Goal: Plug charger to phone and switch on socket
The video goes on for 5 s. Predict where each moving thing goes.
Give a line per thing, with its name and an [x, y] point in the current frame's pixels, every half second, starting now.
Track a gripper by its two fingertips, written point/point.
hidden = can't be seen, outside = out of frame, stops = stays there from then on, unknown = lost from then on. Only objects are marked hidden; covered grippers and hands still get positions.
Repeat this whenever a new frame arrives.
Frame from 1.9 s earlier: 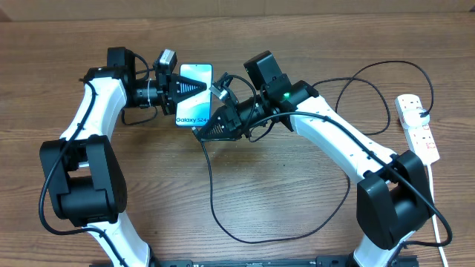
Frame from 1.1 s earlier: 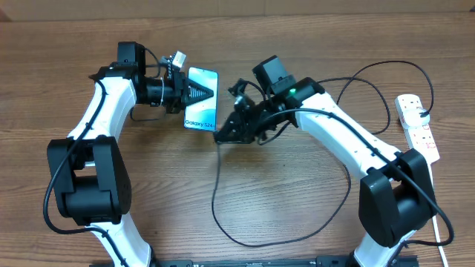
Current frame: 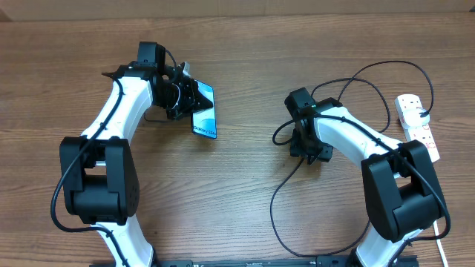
Galaxy S24+ phone: [203, 109] [203, 109] [212, 102] [218, 92] [232, 79] [233, 73] [232, 69] [225, 65] [234, 67] [238, 65] [239, 62]
black charger cable plug: [307, 154] [303, 155] [302, 153] [288, 155] [243, 155] [228, 135] [225, 121] [244, 122] [231, 131] [231, 124] [233, 119]
robot's left gripper: [209, 106]/[209, 106] [209, 106]/[209, 106] [225, 94]/[225, 94] [228, 87]/[228, 87] [240, 72]/[240, 72] [244, 67]/[244, 67] [245, 65]/[245, 64] [237, 58]/[237, 58] [248, 62]/[248, 62] [251, 60]/[251, 60] [252, 58]/[252, 58]
robot's right gripper: [302, 154]/[319, 157] [304, 155]/[304, 155] [300, 152]/[304, 154] [288, 160]/[288, 160] [240, 164]/[240, 164] [229, 143]/[229, 143] [224, 128]/[224, 128] [250, 127]/[250, 127] [228, 142]/[228, 142] [232, 128]/[232, 128] [233, 126]/[233, 126]

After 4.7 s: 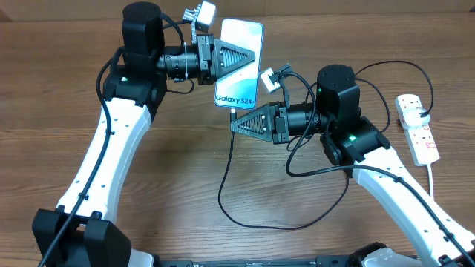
robot's right gripper: [233, 127]/[233, 127] [233, 128]/[233, 128] [233, 126]/[233, 126] [234, 126]/[234, 126] [234, 125]/[234, 125] [234, 126]/[234, 126] [236, 124]/[236, 124] [236, 122]/[236, 122] [227, 119]/[227, 119] [227, 119]/[227, 119] [231, 121]/[231, 121]

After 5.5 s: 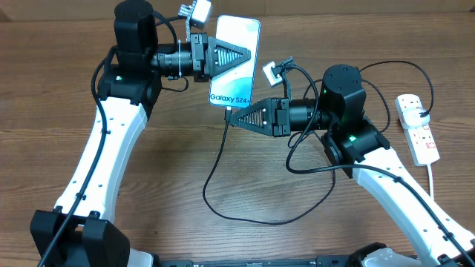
Galaxy S24+ phone: [235, 62] [238, 65] [239, 66] [239, 66] [238, 66] [237, 66] [239, 71] [243, 78] [247, 81] [250, 85] [253, 103]
black charger cable plug: [228, 115] [229, 118] [232, 119] [231, 118] [229, 118] [230, 119] [231, 123] [231, 130] [234, 132] [237, 135] [241, 145]
robot's left gripper: [248, 58]/[248, 58] [252, 63]/[252, 63] [251, 61]/[251, 61] [251, 62]/[251, 62] [250, 62]/[251, 62] [251, 63]/[251, 63] [250, 64]/[250, 64] [253, 74]/[253, 74] [262, 80]/[262, 80] [262, 78]/[262, 80] [227, 87]/[253, 80]
robot's right gripper: [233, 118]/[233, 118] [236, 109]/[241, 108] [262, 116]/[269, 109] [227, 144]/[241, 128] [223, 128]/[224, 128] [227, 126]/[227, 126] [228, 125]/[230, 123] [240, 110]/[250, 98] [242, 109]/[246, 102] [244, 108]/[245, 108] [254, 126]/[254, 126]

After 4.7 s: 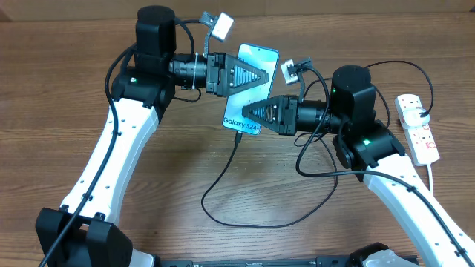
Galaxy S24+ phone: [251, 89] [254, 112] [256, 128] [250, 130] [244, 132] stops
black charger cable plug: [238, 137] [244, 151] [248, 160] [242, 161] [236, 162] stops
robot's left gripper: [258, 73]/[265, 77] [200, 93]/[233, 86] [167, 91]/[205, 88] [165, 107]/[201, 104] stops
robot's right gripper: [246, 111]/[246, 111] [254, 135]/[254, 135] [253, 142]/[253, 142] [248, 144]/[248, 144] [240, 145]/[241, 145] [234, 141]/[246, 146] [243, 137]/[268, 149] [301, 118]/[334, 133] [385, 129]/[414, 154] [428, 140]/[454, 170] [457, 138]/outside

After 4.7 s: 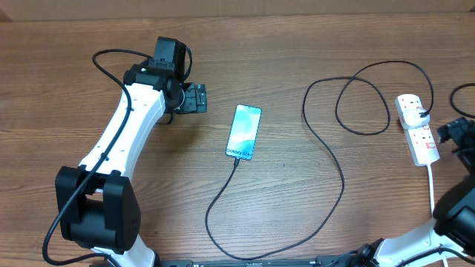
robot's right gripper: [445, 145]/[469, 177] [458, 133]/outside [455, 126]/outside [437, 135]/[458, 164] [438, 126]/[460, 154] [429, 126]/[453, 152] [427, 128]/[451, 154] [426, 129]/[450, 155] [423, 131]/[446, 158] [435, 127]/[460, 157] [433, 123]/[456, 153]

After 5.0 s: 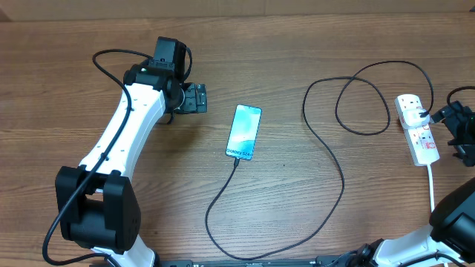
robot's left gripper: [165, 107]/[200, 104] [165, 107]/[200, 104] [165, 107]/[200, 104] [167, 107]/[202, 104] [185, 98]/[223, 101] [176, 90]/[218, 92] [175, 97]/[216, 99] [181, 116]/[220, 119] [173, 143]/[211, 147] [167, 133]/[205, 138] [132, 146]/[172, 146]

